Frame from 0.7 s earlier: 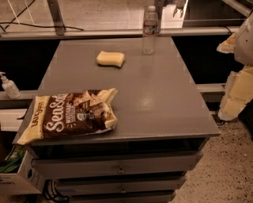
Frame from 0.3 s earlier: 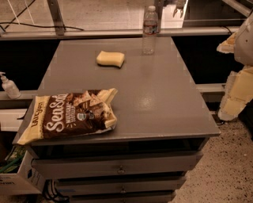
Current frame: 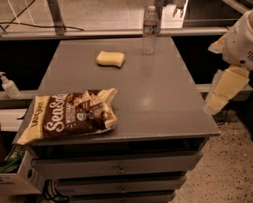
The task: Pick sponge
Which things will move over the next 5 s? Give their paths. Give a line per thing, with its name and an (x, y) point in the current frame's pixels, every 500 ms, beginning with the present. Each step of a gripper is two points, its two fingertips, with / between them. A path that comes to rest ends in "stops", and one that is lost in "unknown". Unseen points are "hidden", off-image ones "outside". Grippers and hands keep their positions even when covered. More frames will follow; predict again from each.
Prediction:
robot gripper: (209, 111)/(210, 48) (175, 101)/(187, 51) (162, 96)/(178, 52) (156, 93)/(174, 49) (142, 86)/(161, 46) (128, 78)/(148, 42) (117, 74)/(139, 41) (109, 72)/(132, 44) (107, 73)/(129, 48) (105, 71)/(126, 48) (106, 68)/(121, 51)

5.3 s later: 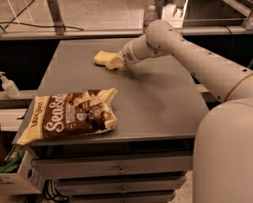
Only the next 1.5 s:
yellow sponge: (108, 59) (108, 56) (109, 50) (110, 46)
robot gripper: (108, 67)/(117, 54) (110, 63)/(117, 51) (111, 58)/(118, 46) (112, 55)/(120, 42)

